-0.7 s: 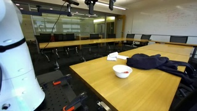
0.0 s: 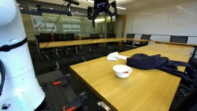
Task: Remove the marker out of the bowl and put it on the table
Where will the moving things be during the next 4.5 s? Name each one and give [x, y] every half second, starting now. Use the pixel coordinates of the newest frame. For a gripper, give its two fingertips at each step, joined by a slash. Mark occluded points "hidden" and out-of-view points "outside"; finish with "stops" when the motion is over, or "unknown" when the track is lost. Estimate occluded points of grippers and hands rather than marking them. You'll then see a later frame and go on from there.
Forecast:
marker with red cap: [123, 72] [123, 72] [123, 72] [123, 72] [123, 72] [123, 71] [123, 68] [124, 65] [131, 65] [137, 68]
gripper: [111, 25]/[95, 27] [110, 41]/[98, 43] [110, 46]/[98, 47] [115, 59]/[106, 59] [124, 67]/[115, 67] [125, 73]/[120, 73] [124, 72]/[123, 72] [124, 64]/[123, 64] [132, 67]/[130, 67] [140, 68]/[138, 68]

